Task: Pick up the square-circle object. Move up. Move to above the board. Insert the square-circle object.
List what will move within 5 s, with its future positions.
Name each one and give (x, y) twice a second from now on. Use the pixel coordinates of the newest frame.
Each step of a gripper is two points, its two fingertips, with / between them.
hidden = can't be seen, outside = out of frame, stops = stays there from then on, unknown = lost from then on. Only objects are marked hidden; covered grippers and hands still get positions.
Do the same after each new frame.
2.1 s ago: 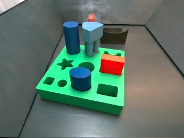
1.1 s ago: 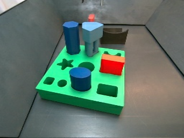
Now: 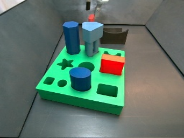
red two-pronged square-circle peg: (91, 24) (91, 24) (91, 24) (91, 24) (92, 23) (92, 23) (92, 22) (93, 17) (93, 11) (95, 5) (96, 0)
gripper: (97, 16)/(89, 11) (94, 19)/(91, 14) (91, 23)/(94, 17) (93, 27)/(96, 21) (91, 28)/(93, 22) (92, 25)/(93, 22) (92, 25)/(93, 23) (93, 22)/(94, 19) (94, 12)/(94, 10) outside outside

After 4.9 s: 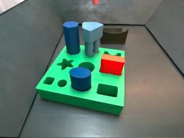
red two-pronged square-circle peg: (96, 0) hidden hidden hidden hidden hidden hidden (69, 9) (60, 30) (52, 51) (48, 63)
gripper: outside outside outside outside outside outside outside (79, 3)/(62, 1) (64, 36)/(48, 35) (60, 55)/(45, 53) (58, 65)/(43, 63)

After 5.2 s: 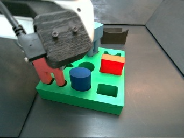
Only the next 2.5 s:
red two-pronged square-circle peg: (48, 66) (48, 68) (46, 70) (42, 72) (46, 76) hidden
green shape-sorting board: (84, 78) (84, 78) (82, 79) (80, 80) (81, 81) (86, 81)
gripper: (57, 67)/(42, 65) (58, 67)/(44, 64) (58, 71)/(45, 68) (51, 75)/(39, 73) (54, 77)/(41, 74) (60, 79)/(47, 76)

